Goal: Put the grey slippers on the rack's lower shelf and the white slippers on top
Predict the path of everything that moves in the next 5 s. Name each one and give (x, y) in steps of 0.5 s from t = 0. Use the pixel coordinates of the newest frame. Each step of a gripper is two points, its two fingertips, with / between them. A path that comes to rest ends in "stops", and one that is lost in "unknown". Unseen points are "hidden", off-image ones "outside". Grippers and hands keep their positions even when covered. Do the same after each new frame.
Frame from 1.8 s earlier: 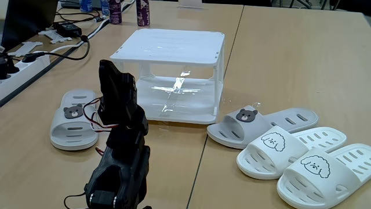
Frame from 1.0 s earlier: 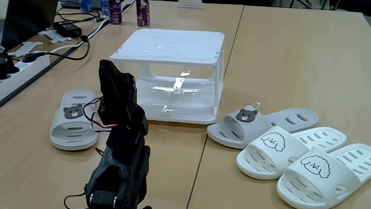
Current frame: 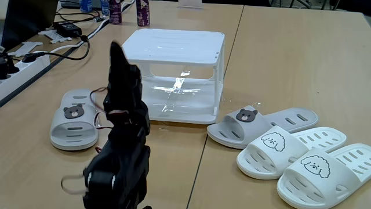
grey bear slipper: (75, 120) (75, 120) (75, 120) (75, 120) (75, 120) (76, 119) (77, 113) (106, 106) (138, 96) (144, 93) (145, 94)
gripper: (118, 40)/(118, 40) (157, 78)/(157, 78) (65, 123)/(65, 124) (70, 110)/(69, 124) (68, 107)/(68, 120) (73, 106)/(72, 118) (71, 97)/(71, 97) (104, 90)/(104, 90) (140, 77)/(140, 77) (143, 75)/(143, 75) (144, 68)/(144, 70)

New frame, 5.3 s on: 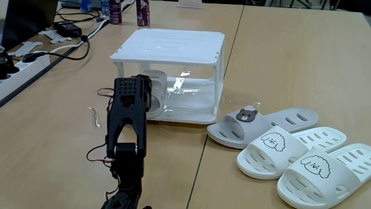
grey bear slipper: (261, 126) (261, 126) (261, 126) (261, 126) (261, 126) (261, 126) (265, 122) (270, 106) (252, 101) (208, 113) (179, 103)
gripper: (144, 80)/(142, 92) (142, 84)/(139, 98) (138, 69)/(138, 69) (177, 112)/(177, 112) (227, 106)/(224, 117) (248, 105)/(244, 119) (262, 107)/(261, 108) (275, 73)/(274, 74) (239, 76)/(239, 77) (196, 87)/(196, 88) (157, 93)/(157, 94)

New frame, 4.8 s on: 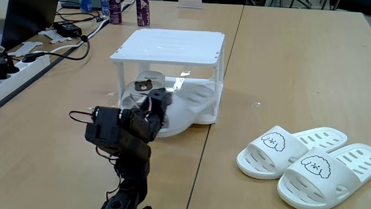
grey bear slipper: (181, 109) (176, 96) (182, 94) (193, 94) (195, 96) (193, 99) stops
white dog slipper: (290, 151) (290, 151) (290, 151) (290, 151) (290, 151) (290, 151) (290, 151) (290, 151) (290, 151) (294, 138) (290, 86)
gripper: (166, 91)/(166, 91) (160, 77)/(160, 77) (185, 75)/(185, 75) (191, 70)/(188, 80) (202, 75)/(198, 90) (200, 79)/(197, 94) (190, 100)/(190, 100) (248, 142)/(244, 152) (279, 132)/(275, 146) (291, 125)/(290, 126) (298, 64)/(298, 65)

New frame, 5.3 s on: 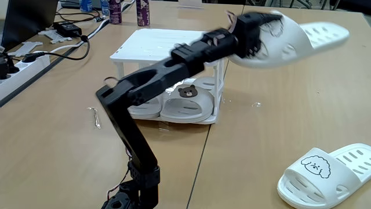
white dog slipper: (285, 41) (142, 13) (94, 6) (139, 33) (146, 37) (143, 38) stops
gripper: (280, 16)/(280, 17) outside outside (143, 15)/(143, 16) (154, 16)/(151, 30) (152, 18)/(149, 33) (161, 12)/(157, 29) (183, 56)/(183, 56) (244, 140)/(244, 140) (308, 166)/(304, 177) (321, 152)/(318, 167)

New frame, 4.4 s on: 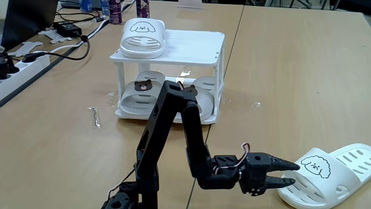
white dog slipper: (330, 175) (331, 175) (326, 148) (314, 81) (303, 14) (210, 5) (192, 17) (192, 35) (190, 39) stops
gripper: (302, 169)/(299, 177) (320, 158)/(316, 173) (330, 149)/(329, 157) (358, 90)/(358, 91) outside outside (197, 3)/(197, 4) (193, 16)/(191, 22) (192, 21)/(188, 36) (183, 25)/(179, 41) outside

